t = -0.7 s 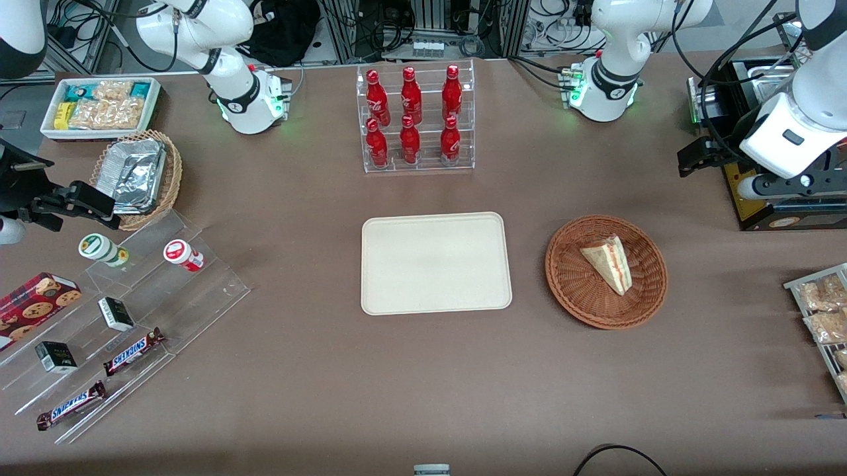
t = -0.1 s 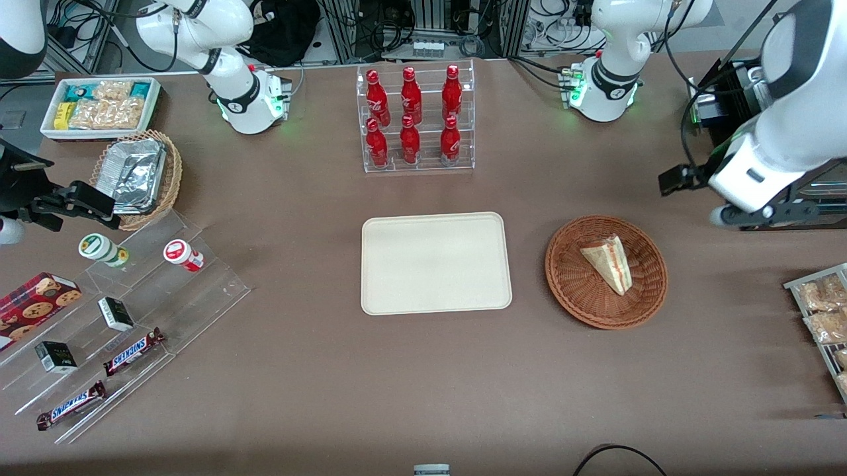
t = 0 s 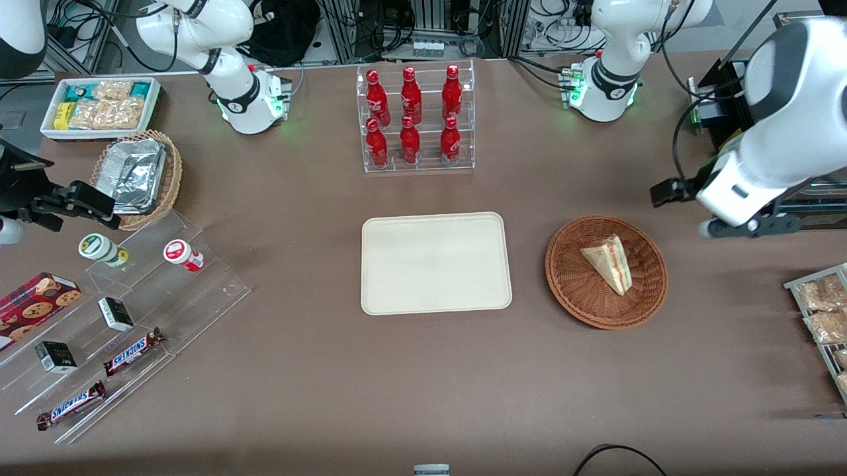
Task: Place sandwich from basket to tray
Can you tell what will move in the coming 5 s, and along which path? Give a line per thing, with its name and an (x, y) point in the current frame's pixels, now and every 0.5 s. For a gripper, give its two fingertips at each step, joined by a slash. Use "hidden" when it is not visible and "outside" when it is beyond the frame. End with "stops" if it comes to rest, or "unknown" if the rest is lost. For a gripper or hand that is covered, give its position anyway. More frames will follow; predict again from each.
wrapped triangular sandwich: (609, 263) (609, 263) (609, 263) (609, 263) (609, 263) (609, 263) (605, 258) (588, 255) (523, 263) (468, 266) (440, 266)
gripper: (658, 201)/(707, 198) (627, 236)/(669, 234) (613, 245)/(651, 241) (601, 249)/(634, 236) (598, 256)/(625, 236) (595, 261)/(617, 243) (605, 258)/(610, 253) (587, 240)/(593, 237) (524, 250)/(530, 248) (456, 249)/(462, 248) (433, 255)/(439, 254)

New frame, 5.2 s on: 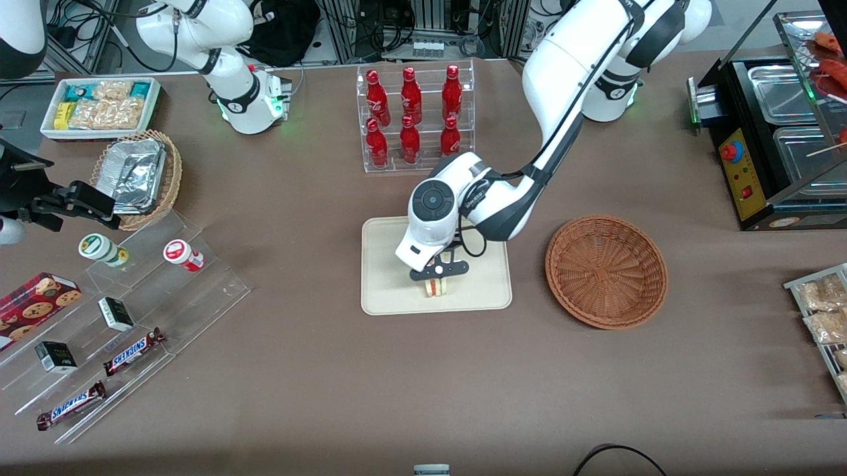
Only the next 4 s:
gripper: (431, 254)/(436, 253) (427, 246)/(433, 245) (422, 248)/(437, 245) (419, 243)/(458, 236) (473, 254)/(514, 241) (552, 256)/(596, 248) (609, 227)/(657, 224) (656, 182)/(707, 185) (707, 160)/(762, 163)

